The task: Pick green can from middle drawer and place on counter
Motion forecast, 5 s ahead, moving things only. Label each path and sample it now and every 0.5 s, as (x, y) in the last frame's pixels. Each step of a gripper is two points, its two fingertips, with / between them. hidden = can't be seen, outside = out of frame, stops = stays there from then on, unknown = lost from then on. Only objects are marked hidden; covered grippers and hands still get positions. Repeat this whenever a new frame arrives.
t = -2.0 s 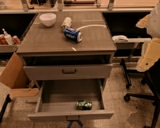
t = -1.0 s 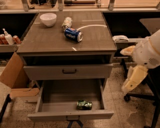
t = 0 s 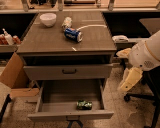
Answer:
robot gripper with yellow fingers: (117, 54)/(119, 90) (111, 59)/(111, 95) (108, 62)/(106, 96) (99, 68)/(93, 99) (94, 71)/(87, 101) (91, 75)/(84, 104) (89, 78)/(82, 107) (89, 81)/(82, 109) (89, 84)/(83, 110) (89, 86)/(84, 111) (88, 87)/(83, 111)

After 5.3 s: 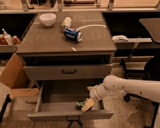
robot gripper with yellow fingers: (88, 88)/(82, 111) (87, 87)/(83, 109) (86, 86)/(84, 108) (85, 86)/(83, 107) (84, 87)/(82, 109) (84, 88)/(81, 110) (83, 91)/(80, 110) (82, 93)/(80, 109) (81, 95)/(80, 108) (80, 98)/(79, 108) (80, 98)/(79, 108)

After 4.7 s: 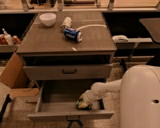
crushed green can: (84, 105) (84, 105) (84, 105) (84, 104) (84, 106) (84, 106) (84, 106) (85, 106) (88, 103) (90, 100) (91, 97)
robot gripper with yellow fingers: (80, 98)/(79, 107) (80, 98)/(79, 108) (80, 98)/(79, 108) (81, 96)/(79, 108) (82, 91)/(80, 112) (82, 93)/(80, 112) (81, 99)/(80, 110) (81, 99)/(81, 109) (84, 96)/(83, 107) (85, 93)/(86, 105) (87, 90)/(88, 102)

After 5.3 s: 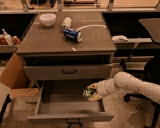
crushed green can: (92, 94) (92, 87) (92, 82) (96, 75) (99, 67) (101, 62) (100, 57) (98, 49) (96, 42) (92, 40) (88, 40)
robot gripper with yellow fingers: (88, 88)/(89, 99) (87, 80)/(89, 93) (87, 75)/(90, 88) (89, 68)/(93, 82) (92, 61)/(97, 75) (93, 55)/(99, 70) (92, 50)/(97, 65) (89, 42)/(95, 57) (86, 36)/(92, 50) (83, 34)/(87, 47) (81, 32)/(83, 46)

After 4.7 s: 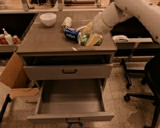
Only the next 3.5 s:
crushed green can: (90, 40) (88, 40) (86, 40) (86, 40) stops
robot gripper with yellow fingers: (82, 33)/(86, 46) (80, 32)/(83, 45) (79, 32)/(81, 45) (79, 33)/(81, 45) (80, 27)/(83, 48) (81, 22)/(86, 50) (81, 20)/(86, 51) (83, 20)/(89, 52)

